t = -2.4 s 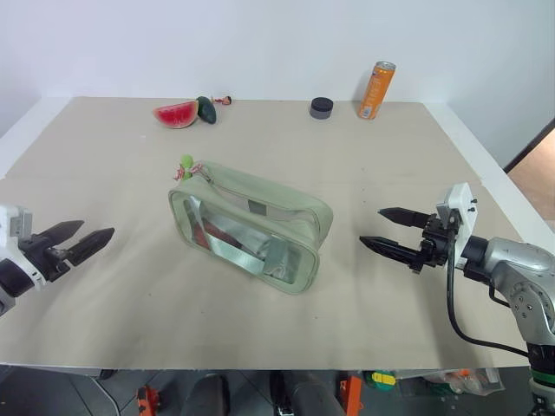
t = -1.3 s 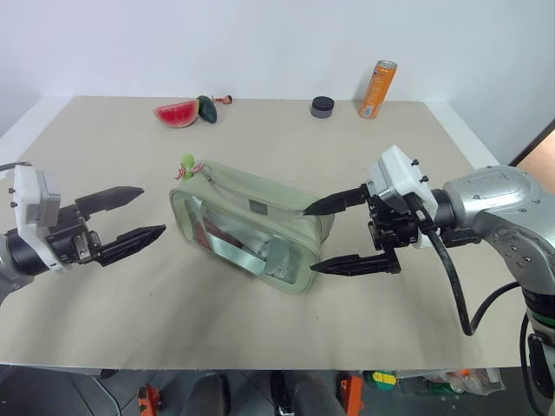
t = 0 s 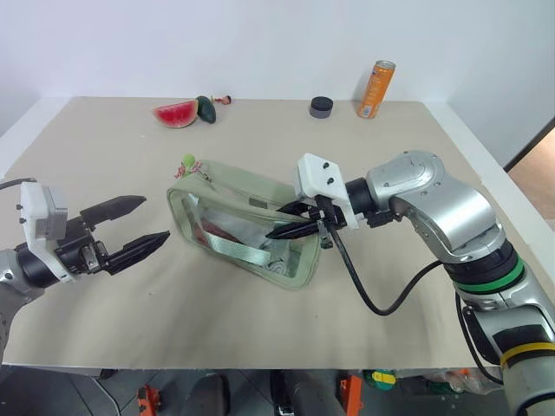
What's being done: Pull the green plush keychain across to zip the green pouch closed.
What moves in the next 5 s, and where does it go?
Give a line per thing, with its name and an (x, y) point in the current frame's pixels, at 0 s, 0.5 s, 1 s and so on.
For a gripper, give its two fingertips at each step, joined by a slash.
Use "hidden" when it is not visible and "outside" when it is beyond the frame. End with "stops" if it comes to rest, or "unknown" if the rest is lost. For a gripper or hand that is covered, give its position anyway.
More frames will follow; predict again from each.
green zippered pouch: (246, 223) (252, 222) (261, 222) (263, 222) (264, 222) (263, 223) stops
green plush keychain: (188, 168) (186, 177) (186, 185) (187, 187) (188, 186) (186, 188) (183, 190) (182, 191) (192, 186) (208, 179) (224, 171)
left gripper: (147, 198)/(170, 232) (143, 195)/(167, 228) (138, 191)/(164, 224) (141, 187)/(166, 219) (147, 184)/(170, 215) (175, 187)/(192, 225) (120, 151)/(143, 167) (142, 178)/(167, 188) (168, 178)/(189, 187) (192, 168)/(205, 176) (216, 158)/(222, 164)
right gripper: (275, 211)/(265, 236) (282, 212)/(277, 231) (288, 212)/(291, 231) (305, 204)/(309, 236) (336, 207)/(335, 246) (343, 218)/(337, 235) (341, 221)/(334, 231) stops

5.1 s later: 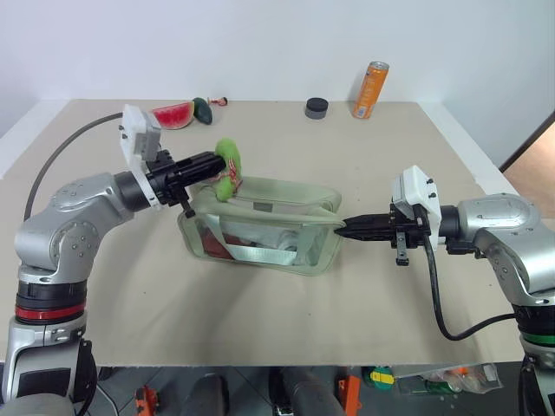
green zippered pouch: (260, 224) (260, 224) (260, 223) (259, 223) (259, 224) (265, 224) (273, 227) (277, 228) stops
green plush keychain: (227, 170) (228, 174) (231, 175) (234, 177) (234, 178) (238, 176) (245, 179) (249, 181) (248, 181) (245, 183) (355, 158)
left gripper: (220, 156)/(225, 162) (209, 175)/(218, 186) (197, 192)/(210, 209) (186, 209)/(203, 231) (194, 211)/(201, 216) (201, 210)/(205, 213) (207, 214)/(212, 217) (211, 217)/(215, 219) stops
right gripper: (341, 221)/(334, 231) (340, 221)/(333, 231) (339, 220)/(332, 231) (338, 220)/(330, 231) (338, 220)/(331, 231) (359, 167)/(352, 205) (315, 106)/(303, 114) (259, 159)/(251, 164) (260, 160)/(245, 174) (251, 168)/(246, 173) (362, 146)/(358, 152)

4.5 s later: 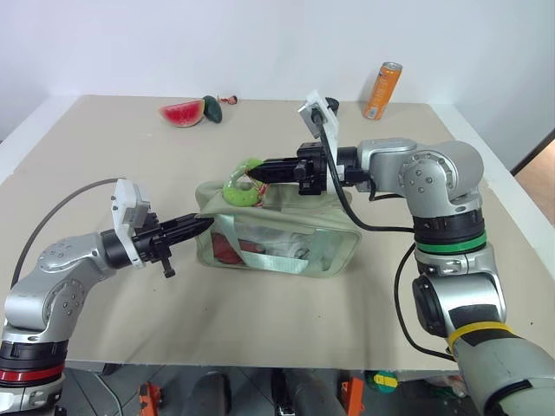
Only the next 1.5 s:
green plush keychain: (245, 183) (355, 158) (385, 221) (369, 243)
right gripper: (251, 168)/(246, 173) (362, 146)/(358, 152) (392, 210)/(388, 216) (369, 231)/(367, 237)

